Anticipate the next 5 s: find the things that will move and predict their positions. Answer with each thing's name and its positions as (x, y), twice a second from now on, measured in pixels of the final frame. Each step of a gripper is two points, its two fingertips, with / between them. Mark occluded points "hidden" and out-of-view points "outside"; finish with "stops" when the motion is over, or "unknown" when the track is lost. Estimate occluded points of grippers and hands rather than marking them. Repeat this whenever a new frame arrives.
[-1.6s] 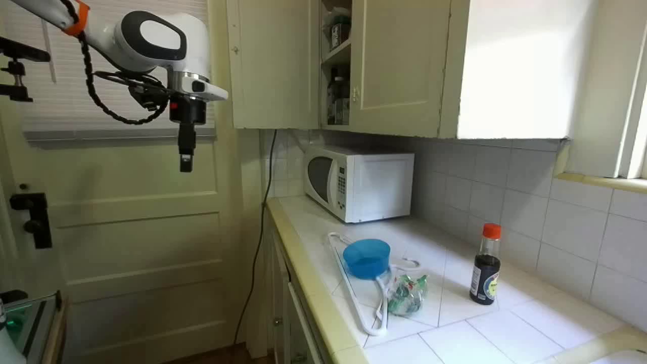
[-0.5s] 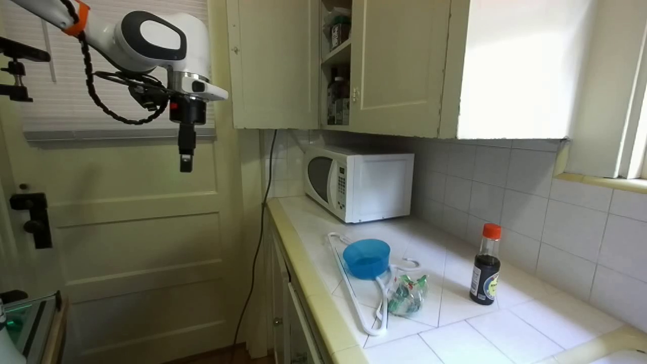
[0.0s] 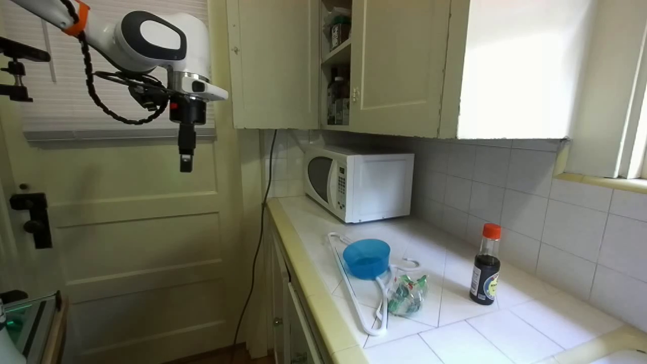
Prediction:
gripper: (187, 172)/(188, 172) (187, 172)/(188, 172) (200, 171)/(200, 170) (234, 162)/(232, 167) (271, 150)/(267, 157) (274, 151)/(269, 158) (295, 151)/(291, 157) (314, 158)/(307, 163) (316, 162)/(309, 168) (326, 168)/(320, 172) (329, 174)/(324, 178)

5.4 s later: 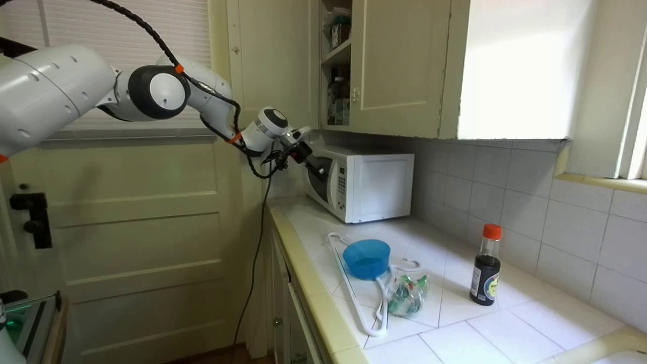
gripper: (328, 177)/(326, 181) (328, 179)/(330, 182) (322, 179)/(326, 182) (306, 186)/(313, 194) (320, 180)/(320, 188) (331, 179)/(327, 185) (333, 177)/(330, 182) (333, 183)/(332, 187) (330, 184)/(332, 187) (329, 189)/(328, 192) (301, 217)/(298, 220)

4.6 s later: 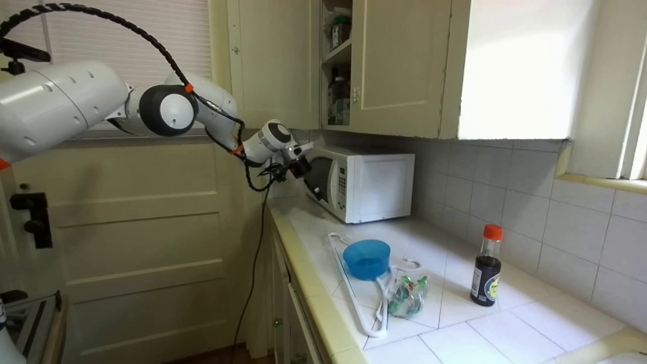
gripper: (323, 197)/(322, 199) (300, 217)/(295, 221) (301, 205)/(300, 211) (309, 194)/(314, 198) (312, 190)/(318, 193) (318, 181)/(326, 182) (319, 179)/(326, 180) (323, 177)/(331, 178) (328, 177)/(332, 177) (317, 182)/(324, 184) (315, 182)/(325, 184)

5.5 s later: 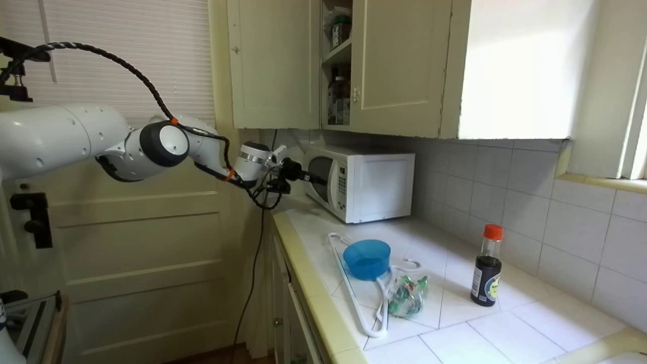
gripper: (316, 179)/(326, 182) (322, 176)/(331, 179) (328, 173)/(335, 178) (331, 177)/(335, 181) (333, 179)/(335, 181) (332, 179)/(334, 181) (329, 178)/(331, 180) (309, 183)/(310, 186) (292, 185)/(286, 189) (299, 179)/(289, 185) (296, 177)/(285, 180)

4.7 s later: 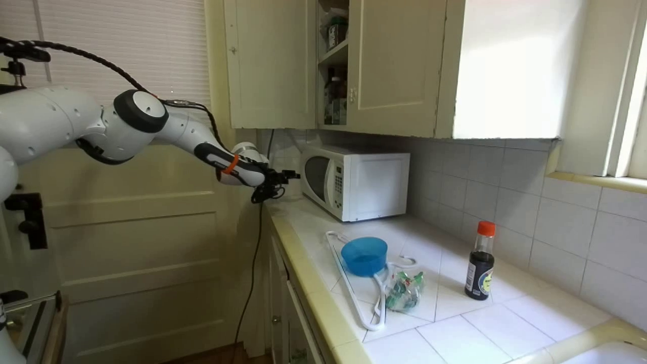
gripper: (299, 177)/(288, 182) (295, 178)/(284, 179) (288, 185)/(280, 182) (295, 186)/(289, 183) (300, 186)/(298, 183) (315, 179)/(313, 177) (320, 172)/(313, 171) (326, 179)/(317, 178) (329, 184)/(320, 181) (332, 185)/(327, 183) (332, 185)/(328, 184)

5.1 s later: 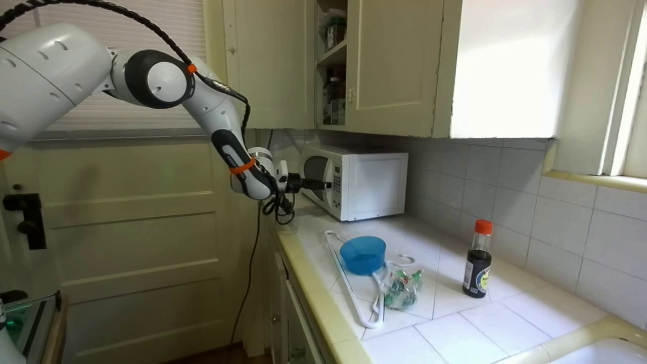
white microwave door: (315, 178) (314, 178) (313, 178) (307, 178) (295, 179) stops
gripper: (331, 185)/(327, 184) (327, 184)/(324, 183) (326, 184)/(323, 183) (315, 185)/(310, 186) (277, 191)/(281, 192) (277, 191)/(279, 191) (281, 191)/(282, 192) (281, 200)/(282, 197) (265, 212)/(263, 207) (265, 216)/(263, 213) (279, 217)/(279, 214)

